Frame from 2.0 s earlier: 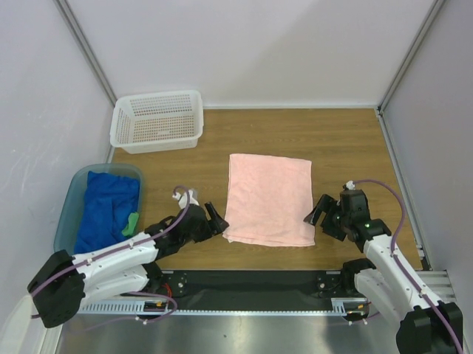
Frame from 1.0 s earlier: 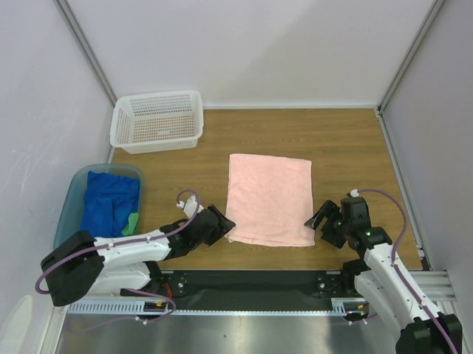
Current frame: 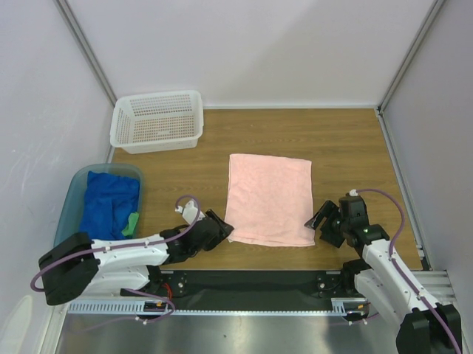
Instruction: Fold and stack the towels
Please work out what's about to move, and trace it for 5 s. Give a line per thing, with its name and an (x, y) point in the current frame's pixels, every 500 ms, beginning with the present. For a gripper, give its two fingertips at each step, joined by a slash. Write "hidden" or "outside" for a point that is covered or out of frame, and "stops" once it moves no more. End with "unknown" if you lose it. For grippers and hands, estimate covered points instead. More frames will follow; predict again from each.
robot's left gripper: (221, 236)/(231, 228) (225, 233)/(225, 233) (220, 236)/(235, 225) (225, 245)/(240, 232) (234, 244)/(245, 229) (229, 241)/(238, 229) (220, 236)/(227, 228) (216, 234)/(219, 231) (218, 237)/(225, 225) (236, 243)/(244, 229) (236, 242)/(243, 230)

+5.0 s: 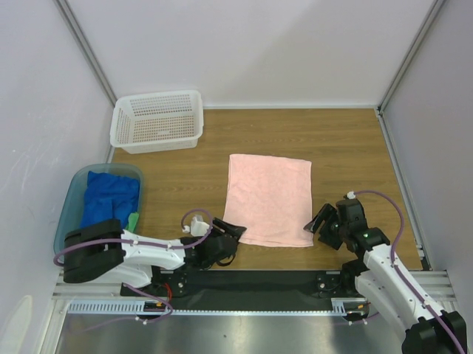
pink towel: (269, 200) (269, 200) (269, 200) (268, 200) (267, 201) (264, 201) (264, 201) (262, 201) (262, 201) (258, 199) (257, 190)
robot's left gripper: (235, 242)/(242, 230) (232, 242)/(238, 231) (227, 240)/(232, 232) (224, 238)/(227, 233) (220, 235)/(220, 234) (216, 233)/(216, 233) (215, 233)/(215, 233) (214, 233)/(214, 233) (214, 232)/(214, 232) (205, 234)/(205, 234) (202, 211)/(202, 211)
robot's right gripper: (305, 228)/(319, 238) (305, 228)/(319, 238) (306, 228)/(320, 238) (306, 228)/(320, 238) (305, 229)/(319, 239) (296, 237)/(309, 248) (289, 240)/(301, 252) (287, 237)/(295, 250) (296, 244)/(297, 245) (293, 232)/(294, 232) (297, 206)/(298, 207)

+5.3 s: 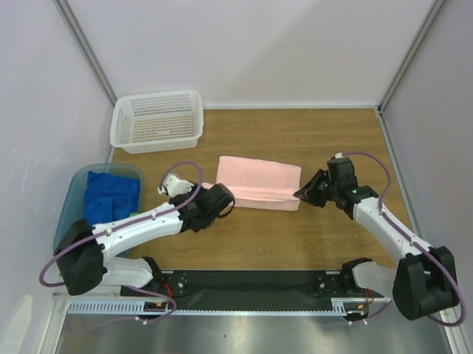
pink towel: (257, 184) (259, 183) (259, 182) (258, 180) (258, 179) (258, 179) (258, 177) (258, 176) (258, 174) stops
robot's left gripper: (205, 190)/(205, 190) (213, 179)/(213, 179) (214, 169)/(214, 169) (215, 168)/(215, 168) (213, 170)/(213, 170) (215, 164)/(215, 164) (215, 160)/(215, 160) (217, 162)/(217, 162) (215, 162)/(215, 162) (200, 160)/(205, 154) (198, 148)/(216, 134)
robot's right gripper: (297, 195)/(297, 195) (298, 196)/(298, 197) (300, 180)/(301, 181) (298, 177)/(299, 177) (295, 180)/(296, 181) (296, 178)/(297, 179) (297, 173)/(298, 174) (297, 173)/(298, 174) (296, 169)/(297, 169) (300, 164)/(304, 168) (294, 147)/(303, 156)

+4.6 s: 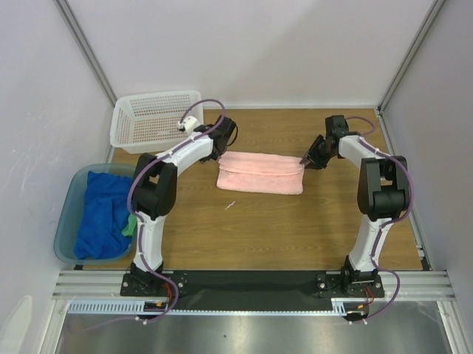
robot's left gripper: (198, 156)/(203, 151) (198, 150)/(216, 135) (219, 176)/(237, 160) (230, 176)/(245, 159) (235, 173)/(249, 156) (242, 163)/(255, 145) (249, 144)/(261, 127) (238, 136)/(252, 119) (226, 132)/(247, 124) (218, 168)/(238, 163) (215, 177)/(229, 174)
robot's right gripper: (301, 163)/(306, 167) (295, 146)/(303, 156) (288, 146)/(299, 161) (282, 158)/(294, 172) (285, 160)/(297, 174) (289, 161)/(301, 175) (295, 161)/(307, 175) (292, 150)/(304, 164) (285, 151)/(296, 160) (290, 160)/(300, 166) (292, 160)/(301, 165)

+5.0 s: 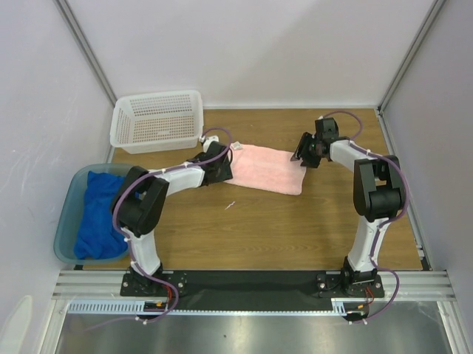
pink towel: (264, 168) (262, 170) (262, 170) (262, 170) (262, 170) (262, 170) (262, 170) (261, 170) (257, 159) (242, 138) (223, 126)
robot's left gripper: (216, 178)/(228, 175) (214, 180)/(233, 178) (201, 161)/(225, 157) (188, 128)/(212, 125) (208, 147)/(229, 148) (215, 165)/(235, 165) (219, 168)/(236, 167) (228, 166)/(230, 166) (231, 147)/(231, 147) (226, 121)/(226, 121) (204, 104)/(204, 104)
robot's right gripper: (292, 159)/(301, 164) (294, 153)/(306, 158) (298, 151)/(318, 160) (304, 153)/(323, 164) (302, 161)/(321, 172) (299, 172)/(316, 181) (296, 172)/(312, 181) (305, 168)/(320, 178) (324, 157)/(340, 170) stops

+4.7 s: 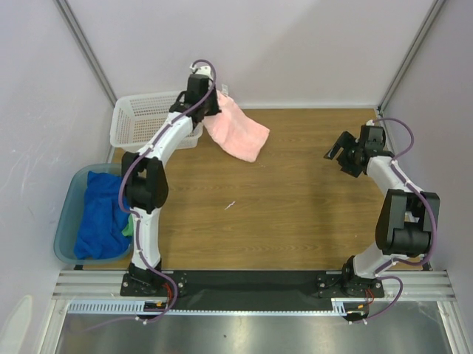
pink towel: (234, 128) (213, 124) (191, 121) (169, 117) (158, 122) (146, 128) (145, 128) stops
white plastic basket: (157, 122) (151, 122) (145, 123) (138, 123) stops
robot's left gripper: (217, 107)/(217, 107) (195, 102)/(195, 102) (164, 97)/(164, 97) (142, 113)/(142, 113) (127, 127)/(127, 127) (121, 131)/(121, 131) (111, 130)/(111, 130) (102, 131)/(117, 128) (90, 99)/(116, 91) (105, 147)/(130, 133) (111, 212)/(127, 188)
robot's right gripper: (326, 156)/(342, 168) (324, 155)/(339, 166) (320, 152)/(336, 164) (317, 151)/(334, 162) (310, 150)/(328, 159) (307, 150)/(325, 159) (305, 150)/(324, 158) (304, 150)/(323, 158) (312, 133)/(333, 143) (334, 122)/(354, 134) (337, 140)/(356, 154)

